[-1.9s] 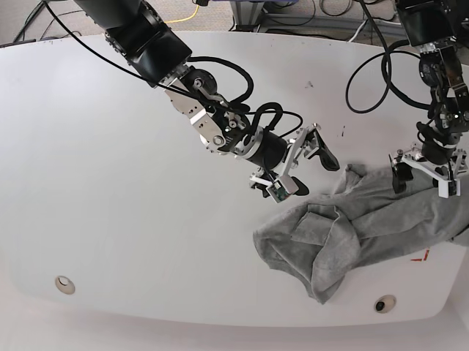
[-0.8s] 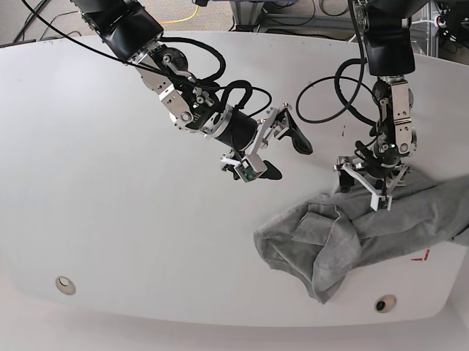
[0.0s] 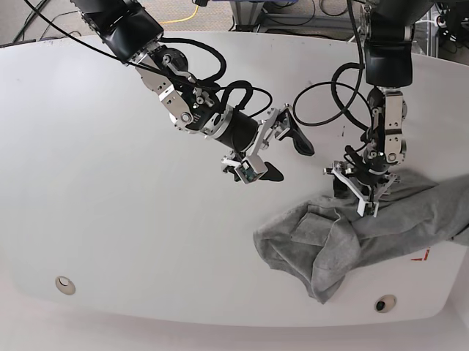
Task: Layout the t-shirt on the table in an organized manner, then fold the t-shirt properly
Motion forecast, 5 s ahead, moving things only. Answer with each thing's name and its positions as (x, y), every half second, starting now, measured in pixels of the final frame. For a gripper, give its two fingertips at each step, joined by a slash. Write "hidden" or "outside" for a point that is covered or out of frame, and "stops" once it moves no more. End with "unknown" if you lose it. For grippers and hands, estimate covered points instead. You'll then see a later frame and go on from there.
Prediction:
gray t-shirt: (370, 224) (367, 226) (341, 208) (315, 191) (289, 173) (291, 169) (292, 165) (292, 165) (297, 165) (301, 166) (302, 166)
robot's left gripper: (356, 195)/(335, 193) (341, 195)/(337, 195) (272, 184)/(269, 183) (241, 162)/(238, 160) (246, 133)/(244, 131) (261, 118)/(258, 116) (269, 116)/(259, 108) (276, 120)/(260, 107) (296, 131)/(280, 117) (308, 137)/(292, 123) (310, 138)/(294, 124)
robot's right gripper: (309, 158)/(283, 179) (292, 173)/(264, 191) (265, 181)/(237, 200) (209, 217)/(181, 225) (178, 230)/(152, 232) (172, 213)/(149, 212) (188, 197)/(166, 198) (200, 190)/(177, 192) (204, 190)/(182, 192) (195, 190)/(180, 191) (196, 184)/(182, 186)

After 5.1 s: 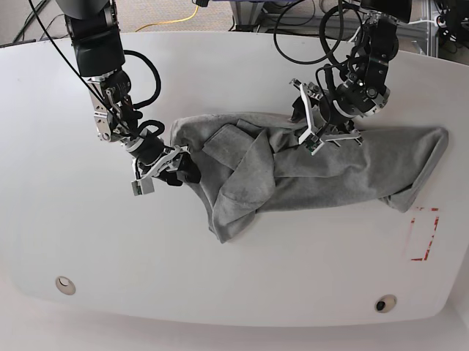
gray t-shirt: (302, 166) (301, 165) (301, 163) (300, 162) (300, 156) (298, 155) (298, 155) (298, 155) (297, 153) (291, 152) (276, 167)
robot's left gripper: (310, 138)/(294, 124) (310, 138)/(293, 124) (311, 143)/(283, 121) (338, 166)/(307, 153) (388, 174)/(356, 169) (446, 154)/(415, 158) outside/(446, 168) outside/(444, 165) (449, 158)/(422, 160) (449, 148)/(423, 152) (447, 149)/(421, 152)
robot's right gripper: (196, 183)/(181, 184) (196, 180)/(182, 181) (190, 178)/(189, 178) (191, 178)/(190, 178) (187, 179)/(185, 179) (187, 174)/(186, 174) (188, 173)/(186, 174) (188, 178)/(187, 179) (185, 193)/(184, 194) (177, 201)/(175, 202) (141, 224)/(139, 225)

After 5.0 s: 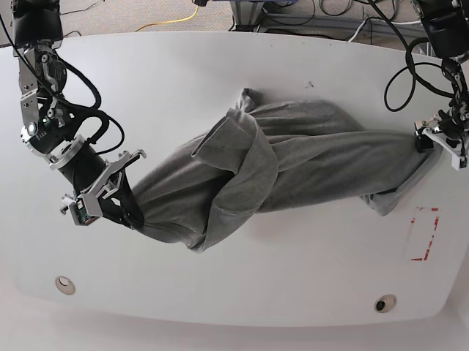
gray t-shirt: (276, 167) (243, 180) (230, 177) (228, 177) (229, 177) (229, 177) (234, 178) (236, 202) (238, 230) (234, 269) (231, 292)
robot's left gripper: (447, 149)/(421, 152) (422, 180)/(393, 176) (415, 195)/(383, 186) (415, 184)/(385, 179) (393, 182)/(365, 177) (384, 180)/(365, 175) (378, 178)/(376, 178) (404, 201)/(402, 201) (433, 273)/(431, 273) (465, 326)/(462, 325) outside/(468, 328)
robot's right gripper: (141, 224)/(139, 225) (131, 239)/(130, 240) (131, 238)/(130, 239) (136, 238)/(134, 239) (141, 236)/(139, 237) (141, 236)/(139, 237) (142, 237)/(140, 237) (103, 254)/(101, 255) (71, 287)/(69, 287) (43, 323)/(42, 323) (27, 344)/(25, 345)

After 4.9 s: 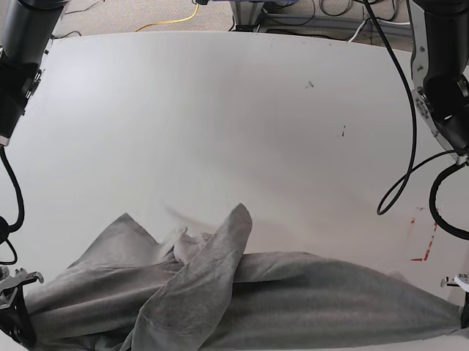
gray t-shirt: (231, 301) (231, 260) (233, 232) (236, 213) (240, 194) (245, 193) (250, 197) stops
robot's left gripper: (468, 327)/(466, 327) (464, 298)/(462, 297) outside (437, 257)/(435, 257) (410, 227)/(408, 227) (414, 231)/(412, 231) (422, 239)/(420, 239) (447, 245)/(421, 252) (459, 242)/(434, 250) (465, 232)/(437, 232) (450, 211)/(419, 203)
robot's right gripper: (28, 344)/(27, 344) (34, 311)/(33, 311) (38, 284)/(36, 285) (78, 278)/(76, 279) (105, 252)/(103, 252) (109, 252)/(107, 253) (107, 270)/(100, 270) (121, 276)/(86, 277) (140, 234)/(102, 242) (147, 199)/(109, 205) (158, 176)/(121, 180)

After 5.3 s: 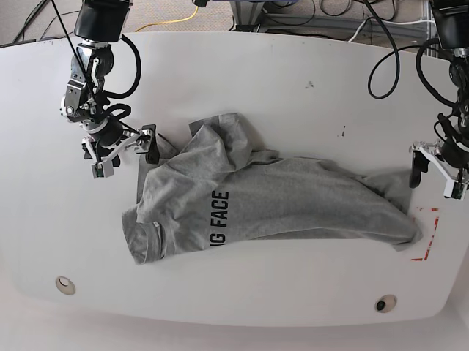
robot's left gripper: (445, 199)/(414, 190) (441, 192)/(410, 183) (451, 192)/(420, 186) (450, 192)/(420, 185) (450, 192)/(420, 185) (455, 192)/(425, 188) (444, 192)/(417, 191) (420, 185)/(394, 183) (409, 186)/(383, 184) (391, 184)/(386, 184) (388, 171)/(386, 171)
robot's right gripper: (155, 167)/(121, 168) (159, 168)/(128, 171) (163, 166)/(140, 167) (164, 155)/(148, 158) (162, 153)/(151, 155) (157, 154)/(157, 154) (156, 154)/(156, 154) (156, 157)/(156, 157) (155, 157)/(154, 157) (151, 160)/(151, 161) (133, 170)/(133, 170)

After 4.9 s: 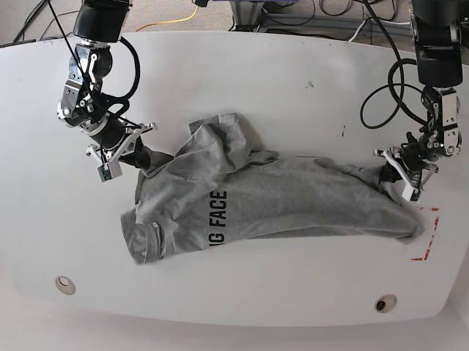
gray t-shirt: (251, 196) (236, 175) (253, 227) (248, 224) (242, 221) (250, 227) (260, 266) (262, 293) (263, 308) (266, 314) (265, 310)
robot's left gripper: (385, 178)/(383, 178) (408, 206)/(406, 205) (433, 280)/(430, 279) (436, 330)/(433, 329) (426, 269)/(424, 268) (433, 283)/(431, 282) (455, 334)/(453, 333) outside outside outside outside
robot's right gripper: (143, 168)/(143, 168) (109, 181)/(109, 182) (69, 232)/(69, 232) (41, 278)/(41, 278) (67, 228)/(66, 228) (57, 239)/(57, 239) (40, 283)/(40, 283) (23, 326)/(23, 326) outside outside (29, 335)/(28, 335)

